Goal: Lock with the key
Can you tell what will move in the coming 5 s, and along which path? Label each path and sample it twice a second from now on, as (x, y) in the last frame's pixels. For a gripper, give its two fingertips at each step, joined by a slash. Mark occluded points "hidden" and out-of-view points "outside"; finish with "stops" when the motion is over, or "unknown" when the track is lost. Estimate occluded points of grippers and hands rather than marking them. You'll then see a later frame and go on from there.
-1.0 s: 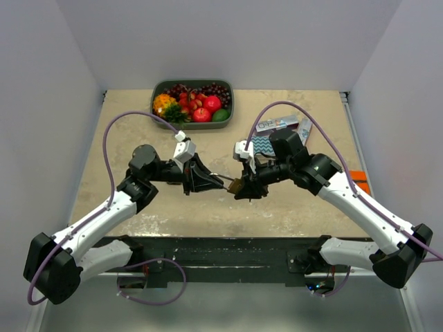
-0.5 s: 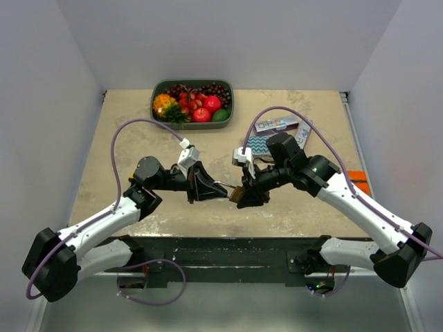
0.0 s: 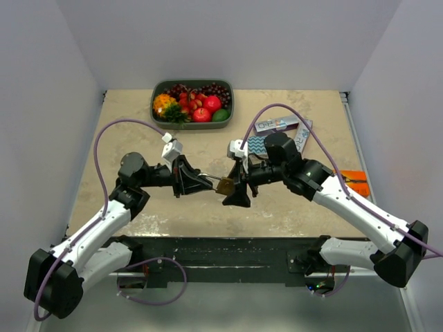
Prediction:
brass padlock: (219, 184) (216, 182) (215, 181) (205, 162) (200, 158) (198, 164) (201, 171) (211, 183) (220, 185) (224, 184) (228, 176)
small silver keys on a ring: hidden (235, 191) (236, 191) (242, 190) (259, 182) (266, 181) (265, 187) stops
robot's left gripper: (212, 184)/(212, 185) (208, 182)/(208, 183) (208, 181)/(208, 182) (196, 161)/(196, 161) (192, 158)/(192, 159) (191, 164)/(191, 165) (192, 169)/(193, 170) (206, 185)/(206, 186) (217, 188)/(217, 189) (220, 184)/(220, 184) (207, 173)/(213, 173)
robot's right gripper: (223, 201)/(225, 182) (233, 194)/(236, 177) (230, 186)/(230, 185) (240, 186)/(240, 186) (261, 175)/(261, 175) (264, 181)/(264, 181) (261, 182)/(266, 182) (256, 172)/(272, 166) (231, 198)/(239, 175) (227, 196)/(233, 178) (228, 193)/(235, 180)

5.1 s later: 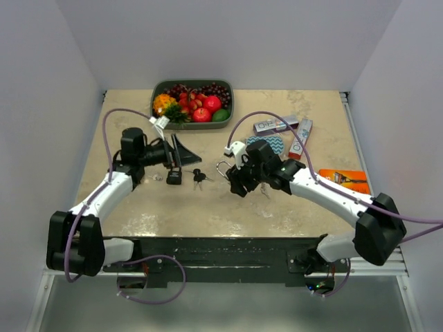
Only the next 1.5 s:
brass padlock: (229, 174) hidden (235, 182) (235, 182)
robot's left gripper: (192, 160)/(201, 159) (158, 135)/(175, 136) (158, 140)/(175, 141) (159, 143)/(176, 144)

